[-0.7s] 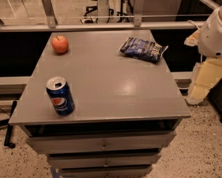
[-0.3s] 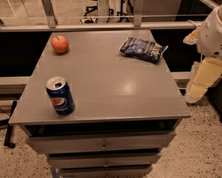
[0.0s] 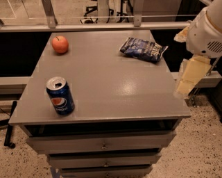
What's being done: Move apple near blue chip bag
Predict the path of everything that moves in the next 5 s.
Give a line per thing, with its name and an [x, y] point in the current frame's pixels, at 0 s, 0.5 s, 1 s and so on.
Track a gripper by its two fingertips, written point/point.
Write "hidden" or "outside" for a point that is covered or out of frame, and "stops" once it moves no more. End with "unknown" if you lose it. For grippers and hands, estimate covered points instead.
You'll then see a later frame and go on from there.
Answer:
red apple: [60, 44] [60, 44] [60, 44] [60, 44] [60, 44] [60, 44] [60, 44] [60, 44] [60, 44] [62, 43] [67, 40]
robot gripper: [179, 96]/[176, 39] [143, 82]/[144, 33] [128, 75]/[133, 30] [116, 70]/[125, 27] [91, 60]/[102, 24] [70, 52]/[82, 24] [57, 50]/[70, 29] [54, 50]/[65, 32] [51, 51]/[60, 35] [51, 49]/[59, 36] [59, 44]/[66, 33]

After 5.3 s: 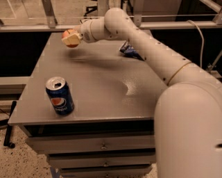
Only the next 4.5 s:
red apple: [71, 38] [98, 42] [125, 53] [146, 57] [155, 60] [158, 61] stops
robot gripper: [63, 41]/[70, 31] [90, 45]/[97, 34] [118, 55]/[124, 45] [138, 60]/[144, 49] [146, 62]/[151, 51] [150, 63]/[155, 52] [148, 64]/[155, 52] [147, 67]/[155, 52] [144, 71]/[158, 50] [151, 73]/[164, 51]

